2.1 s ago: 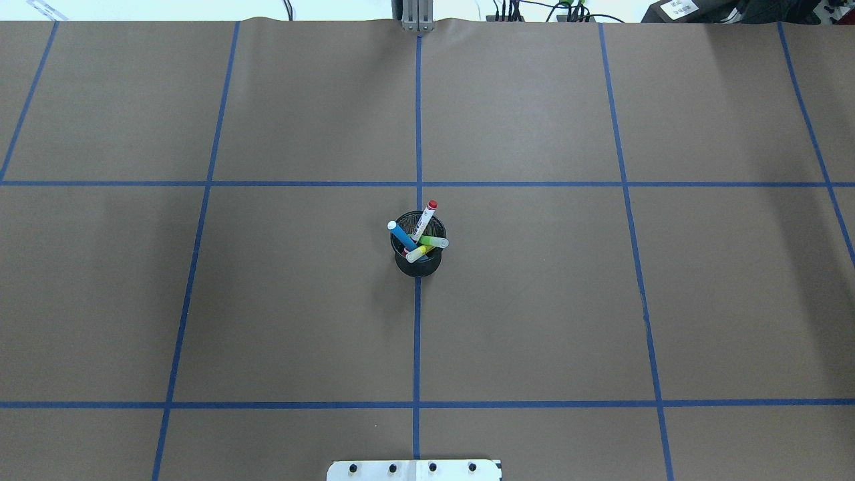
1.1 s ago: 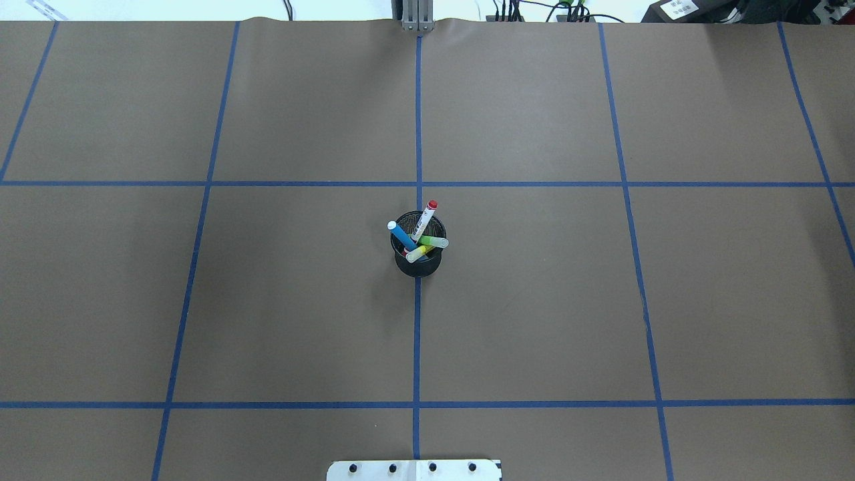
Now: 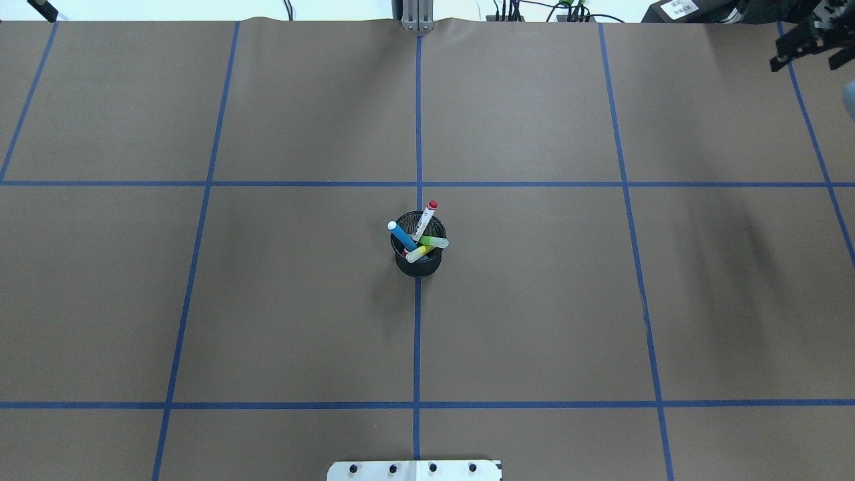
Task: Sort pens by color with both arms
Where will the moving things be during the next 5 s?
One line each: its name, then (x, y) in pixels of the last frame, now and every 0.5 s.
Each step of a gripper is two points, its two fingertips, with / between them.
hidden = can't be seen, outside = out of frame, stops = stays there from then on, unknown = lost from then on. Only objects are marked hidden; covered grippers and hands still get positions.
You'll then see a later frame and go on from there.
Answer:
robot's left gripper: (1, 27)/(53, 20) (45, 42)/(96, 31) (31, 47)/(83, 37) (19, 51)/(71, 43) (11, 55)/(64, 48) (7, 51)/(60, 44) stops
robot's right gripper: (773, 71)/(827, 69) (633, 42)/(684, 29) (496, 98)/(542, 74) (421, 143)/(464, 111) (391, 178)/(427, 148) (374, 216)/(408, 186) (380, 244)/(410, 215) (381, 244)/(408, 219) (377, 237)/(400, 214) (380, 238)/(402, 218) (388, 231)/(396, 223)

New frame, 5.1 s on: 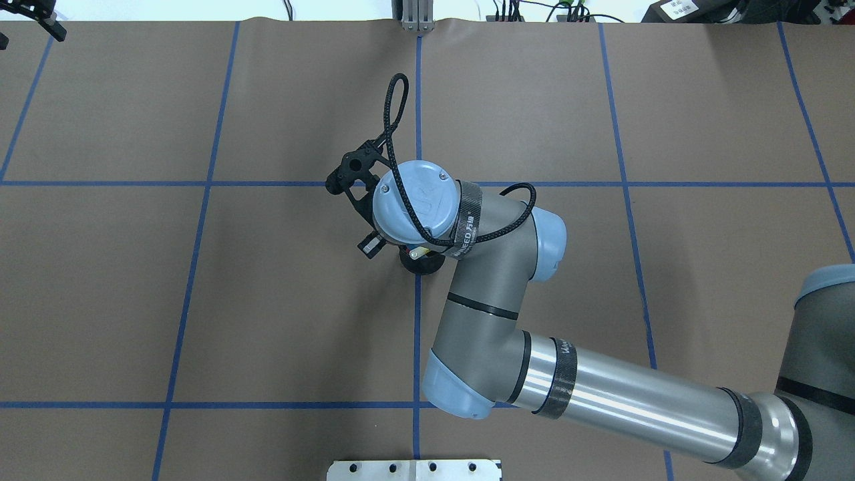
blue highlighter pen: hidden (406, 230) (408, 202) (461, 181) (515, 159) (549, 167) (528, 181) (519, 186) (516, 180) stops
robot's left gripper: (8, 45)/(61, 38) (8, 44)/(61, 37) (15, 36)/(69, 28) (50, 27)/(106, 10) (131, 76)/(190, 50) (227, 131)/(280, 95) (327, 203)/(369, 160) (403, 217)/(431, 170) (424, 234)/(448, 188) (434, 241)/(455, 202) (437, 232)/(452, 205)
robot's right gripper: (387, 229)/(395, 221) (383, 215)/(391, 208) (379, 179)/(387, 172) (387, 128)/(397, 122) (498, 123)/(508, 121) (560, 143)/(570, 144) (530, 154)/(540, 156) (515, 158)/(524, 159) (510, 151)/(519, 151) (508, 149)/(519, 149) (502, 137)/(538, 141)

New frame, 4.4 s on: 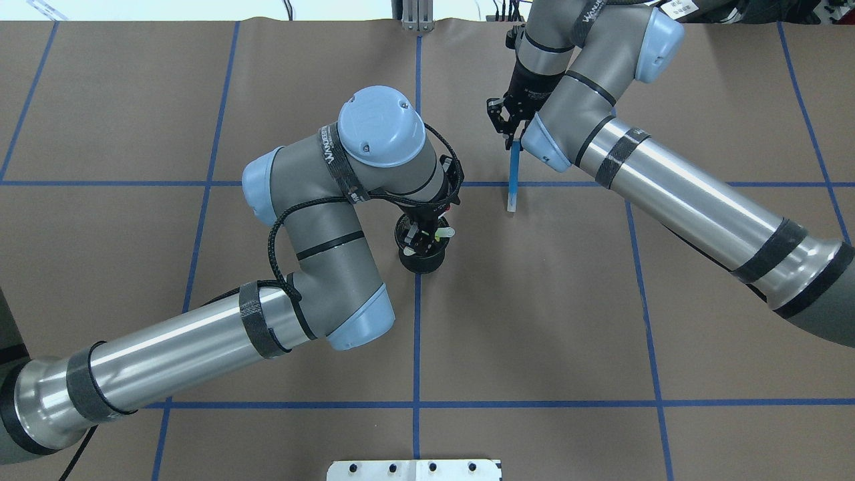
red and white marker: (425, 226) (425, 226) (425, 224) (427, 219) (429, 215) (440, 203) (468, 175) hidden hidden (482, 108) (474, 142)
green highlighter pen: (432, 234) (432, 234) (432, 234) hidden hidden (417, 215) (417, 215) hidden hidden hidden hidden
yellow highlighter pen: (423, 244) (423, 244) (423, 244) hidden hidden (409, 208) (409, 208) hidden hidden hidden (409, 208)
black mesh pen cup: (422, 240) (422, 240) (422, 235) (421, 218) (421, 208) (421, 208) (421, 208) (421, 208) hidden hidden (421, 208)
robot's left gripper: (433, 241)/(454, 202) (438, 233)/(453, 206) (434, 223)/(447, 199) (435, 213)/(441, 203) (438, 212)/(443, 203) (446, 205)/(452, 195) (482, 186)/(490, 175) (504, 138)/(513, 129) (511, 132)/(520, 126) (495, 135)/(504, 131) (481, 161)/(490, 159)
robot's right gripper: (508, 149)/(518, 150) (499, 143)/(534, 146) (567, 92)/(609, 102) (660, 31)/(707, 49) (709, 26)/(762, 46) (719, 24)/(774, 44) (734, 12)/(791, 34) (760, 4)/(818, 24) (773, 15)/(834, 33) (779, 36)/(841, 52) (777, 41)/(839, 57)

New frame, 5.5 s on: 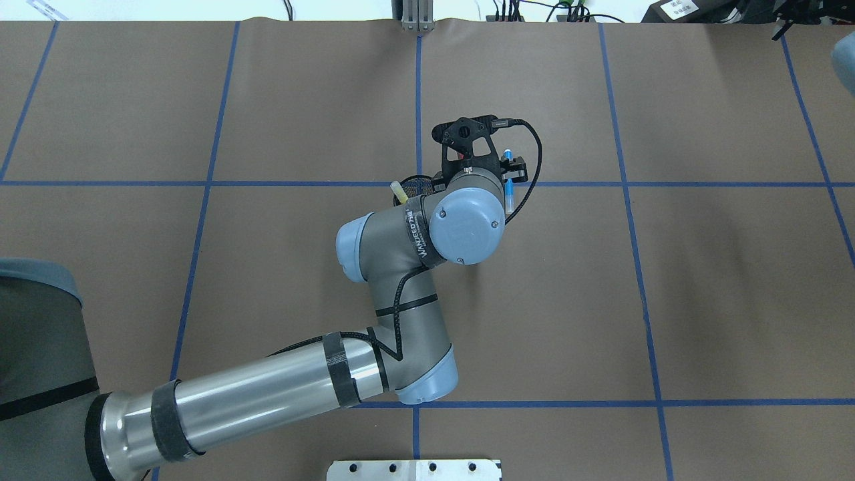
robot's left gripper: (464, 167)/(501, 161) (448, 156)/(504, 148) (323, 145)/(383, 138) (225, 166)/(284, 159) (132, 170)/(191, 162) (62, 158)/(122, 152) (21, 155)/(82, 151) outside/(52, 151) outside/(48, 166) outside/(43, 175) outside/(39, 180)
robot's right gripper: (777, 40)/(838, 56) (775, 41)/(836, 57) (774, 40)/(835, 57) (768, 48)/(829, 65) (711, 69)/(770, 84) (588, 99)/(647, 103) (476, 151)/(533, 141) (406, 215)/(459, 190) (399, 257)/(447, 227) (392, 246)/(437, 215) (370, 235)/(414, 205)

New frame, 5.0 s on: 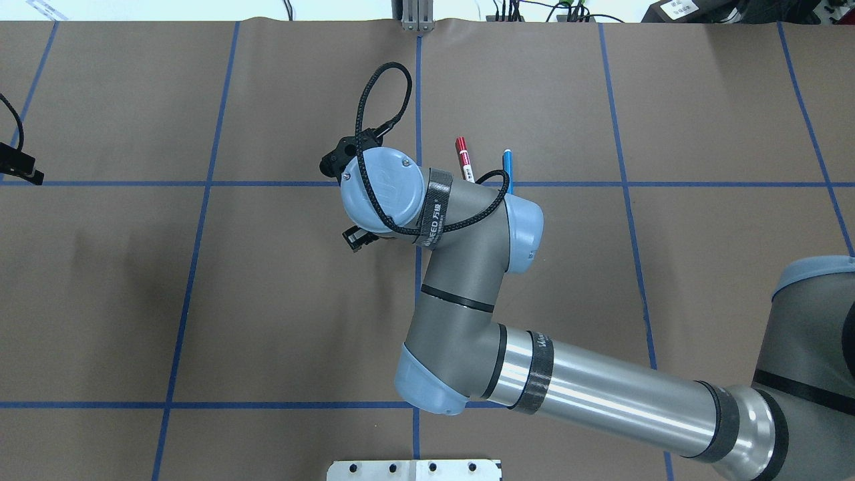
robot's left gripper: outside/(39, 180) outside/(39, 180) outside/(39, 180) outside/(35, 185) outside/(33, 187) outside/(33, 187) outside/(33, 187) outside/(33, 187) outside/(32, 187) outside/(33, 187) (23, 158)/(72, 147)
robot's right gripper: (370, 235)/(414, 205) (368, 228)/(412, 199) (382, 226)/(421, 199) (385, 225)/(420, 200) (389, 224)/(419, 202) (393, 223)/(418, 203) (393, 221)/(417, 202) (396, 215)/(415, 200) (399, 209)/(413, 198) (402, 202)/(410, 195) (408, 191)/(417, 185)

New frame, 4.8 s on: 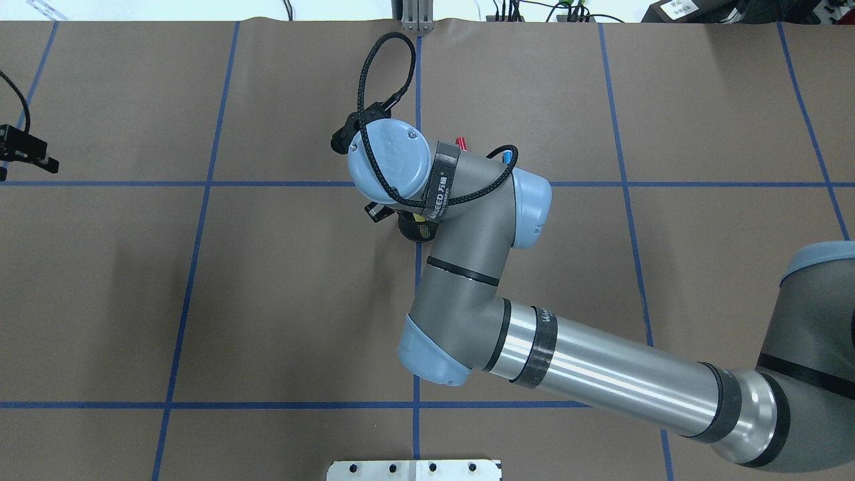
green highlighter pen: hidden (429, 169) (450, 78) (552, 48) (609, 56) (584, 83) (552, 98) (546, 102) (539, 98) (516, 94) (494, 103)
yellow highlighter pen: (414, 207) (418, 204) (418, 204) (418, 204) (418, 204) (418, 204) (418, 204) (418, 204) (417, 204) (419, 195) (422, 176)
robot's left gripper: (6, 174)/(55, 168) (73, 117)/(128, 97) (190, 135)/(244, 106) (276, 139)/(326, 106) (357, 147)/(403, 117) (389, 171)/(429, 149) (397, 185)/(424, 173) (397, 192)/(422, 183) (405, 189)/(417, 184) (411, 183)/(419, 180) (409, 151)/(418, 147)
robot's right gripper: (405, 197)/(413, 191) (406, 153)/(415, 147) (436, 41)/(448, 37) outside (624, 22)/(634, 27) (591, 53)/(601, 57) (554, 65)/(564, 68) (549, 70)/(559, 73) (540, 64)/(550, 67) (515, 60)/(524, 62) (492, 70)/(501, 71)

